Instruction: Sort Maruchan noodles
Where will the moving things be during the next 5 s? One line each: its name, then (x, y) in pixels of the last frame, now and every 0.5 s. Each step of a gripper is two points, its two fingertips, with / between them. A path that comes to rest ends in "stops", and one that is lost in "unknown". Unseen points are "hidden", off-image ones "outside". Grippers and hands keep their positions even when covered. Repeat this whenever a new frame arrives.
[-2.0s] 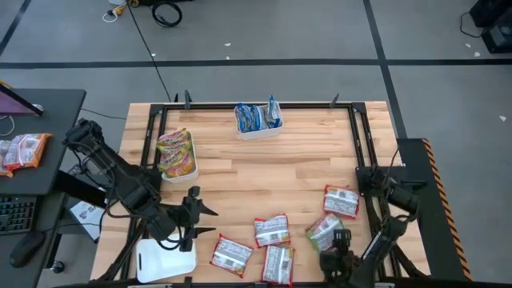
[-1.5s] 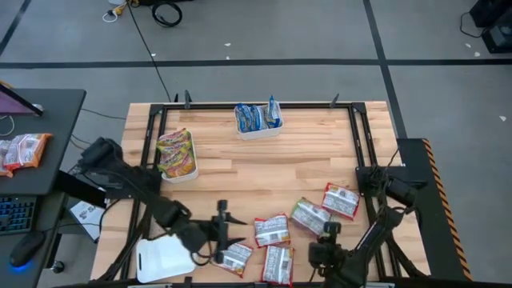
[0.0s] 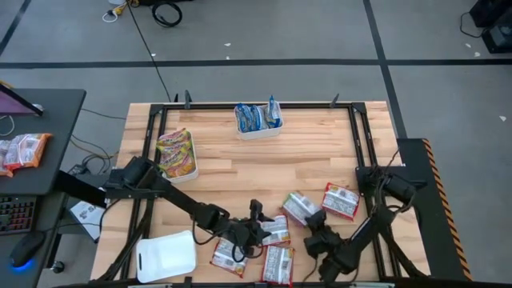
green-edged noodle packet: (301, 209) (292, 213) (282, 217) (243, 201) (184, 172) (182, 171) (180, 170) (181, 173) (181, 175) (181, 178) (177, 177)
robot's left gripper: (274, 220)/(272, 232) (284, 207)/(280, 220) (284, 201)/(281, 213) (254, 191)/(252, 200) (186, 158)/(188, 168) (177, 165)/(179, 174) (179, 177)/(182, 185) (178, 177)/(182, 186) (176, 176)/(181, 187) (179, 178)/(181, 183) (176, 180)/(177, 181)
robot's right gripper: (306, 219)/(306, 218) (294, 212)/(294, 212) (284, 219)/(284, 218) (286, 233)/(287, 222) (293, 245)/(293, 234) (292, 246)/(292, 235) (281, 247)/(279, 236) (280, 245)/(277, 234) (277, 245)/(274, 234) (283, 247)/(279, 236) (278, 246)/(274, 235)

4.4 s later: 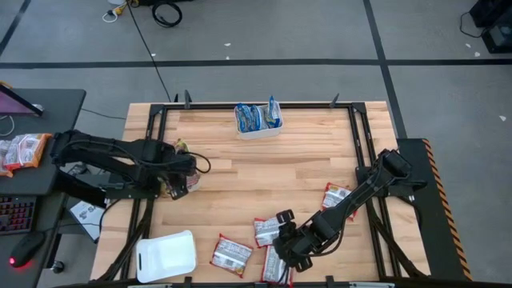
red noodle packet: (272, 230) (272, 230) (272, 230) (270, 228) (269, 226) (268, 220) (269, 207) (270, 194) (269, 197) (268, 203) (266, 204)
robot's left gripper: (179, 177)/(182, 184) (177, 181)/(178, 182) (203, 195)/(203, 197) (233, 218)/(232, 222) (229, 223)/(229, 231) (234, 223)/(233, 232) (248, 200)/(247, 214) (248, 196)/(246, 214) (252, 199)/(250, 216) (261, 201)/(254, 220) (272, 204)/(270, 209)
robot's right gripper: (283, 248)/(279, 237) (280, 246)/(276, 235) (281, 246)/(277, 236) (295, 248)/(288, 243) (291, 239)/(283, 237) (277, 233)/(273, 229) (267, 210)/(267, 210) (278, 190)/(278, 190) (281, 202)/(281, 202) (280, 201)/(280, 201) (282, 195)/(283, 189)

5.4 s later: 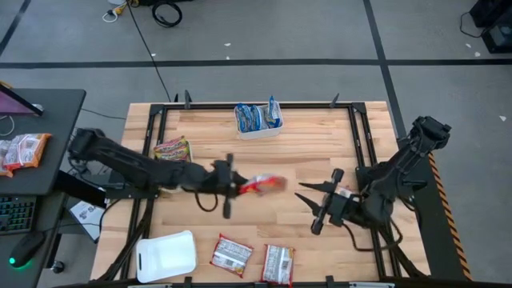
red noodle packet: (262, 185) (211, 219) (182, 262) (174, 262) (171, 267) (177, 270) (161, 268) (150, 262) (146, 254) (148, 246) (151, 236)
white plastic bin: (166, 257) (166, 257) (166, 257) (166, 257) (166, 257) (169, 260) (170, 257) (171, 255) (171, 253) (170, 247) (170, 238)
robot's left gripper: (259, 188)/(259, 190) (206, 221)/(206, 222) (180, 262)/(181, 262) (171, 257)/(172, 257) (171, 263)/(172, 263) (170, 265)/(171, 265) (159, 263)/(161, 264) (146, 256)/(148, 257) (140, 248)/(141, 248) (147, 242)/(149, 242) (151, 226)/(153, 226)
robot's right gripper: (294, 192)/(298, 182) (283, 201)/(284, 191) (290, 215)/(288, 207) (314, 235)/(311, 227) (324, 250)/(320, 242) (332, 257)/(328, 249) (333, 259)/(329, 250) (334, 261)/(329, 253) (335, 261)/(330, 253) (337, 263)/(332, 255) (338, 264)/(333, 256)

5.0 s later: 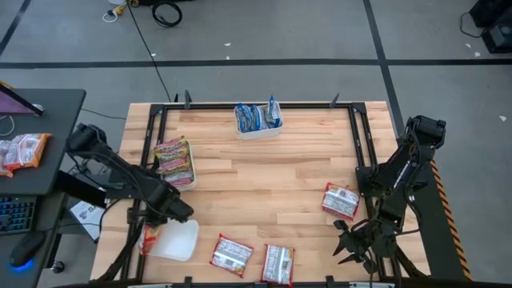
red noodle packet: (151, 236) (154, 238) (157, 230) (163, 206) (156, 225) (148, 250) (147, 251) (148, 252) (149, 251) (152, 255) (154, 258)
white plastic bin: (170, 238) (169, 237) (173, 232) (176, 228) (173, 234) (169, 242) (169, 242) (169, 242) (169, 244) (169, 250) (169, 252)
robot's left gripper: (151, 226)/(153, 226) (157, 230)/(159, 230) (163, 220)/(164, 220) (155, 214)/(157, 214) (159, 231)/(160, 231) (147, 245)/(149, 245) (139, 248)/(143, 250) (146, 247)/(152, 249) (148, 240)/(156, 241) (153, 256)/(155, 256) (155, 254)/(156, 254)

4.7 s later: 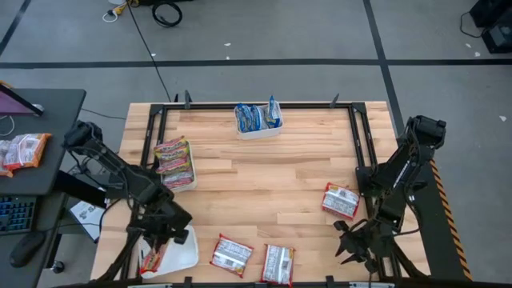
red noodle packet: (154, 257) (154, 258) (146, 263) (150, 261) (152, 259) (151, 263) (150, 266) (153, 264) (162, 263) stops
white plastic bin: (169, 252) (169, 252) (167, 253) (167, 253) (167, 253) (168, 252) (168, 249) (170, 253) (180, 256) stops
robot's left gripper: (153, 255)/(155, 255) (154, 255)/(155, 256) (147, 258)/(150, 259) (146, 264)/(156, 267) (177, 249)/(185, 251) (165, 236)/(173, 237) (144, 254)/(152, 256) (174, 235)/(182, 236) (183, 270)/(189, 274) (216, 261)/(222, 265) (243, 265)/(247, 273)
robot's right gripper: (340, 264)/(335, 257) (347, 267)/(342, 259) (347, 266)/(342, 259) (346, 257)/(341, 249) (327, 257)/(323, 249) (322, 269)/(317, 261) (326, 271)/(321, 264) (323, 264)/(318, 257) (325, 265)/(320, 258) (331, 258)/(326, 251) (331, 250)/(326, 243)

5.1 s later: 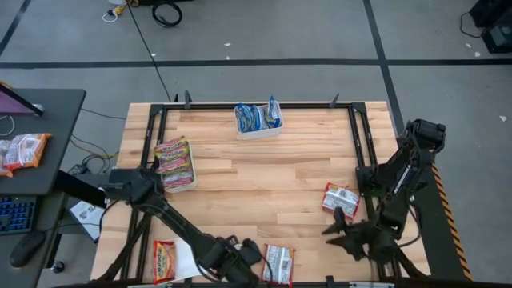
red noodle packet: (234, 257) (234, 255) (236, 244) (238, 223) (239, 213) (242, 216) (238, 216) (238, 214) (239, 214) (247, 213) (266, 213)
robot's left gripper: (246, 267)/(249, 275) (231, 262)/(231, 270) (243, 257)/(241, 270) (249, 237)/(249, 238) (254, 212)/(254, 213) (272, 220)/(272, 220) (251, 227)/(252, 237) (244, 222)/(246, 237) (244, 220)/(245, 226) (246, 217)/(246, 218) (270, 204)/(270, 204)
robot's right gripper: (326, 243)/(322, 235) (318, 228)/(314, 213) (315, 225)/(312, 210) (315, 224)/(313, 212) (311, 232)/(308, 220) (304, 236)/(299, 217) (301, 231)/(297, 212) (300, 228)/(296, 211) (302, 231)/(298, 213) (305, 235)/(299, 218) (292, 214)/(292, 195)

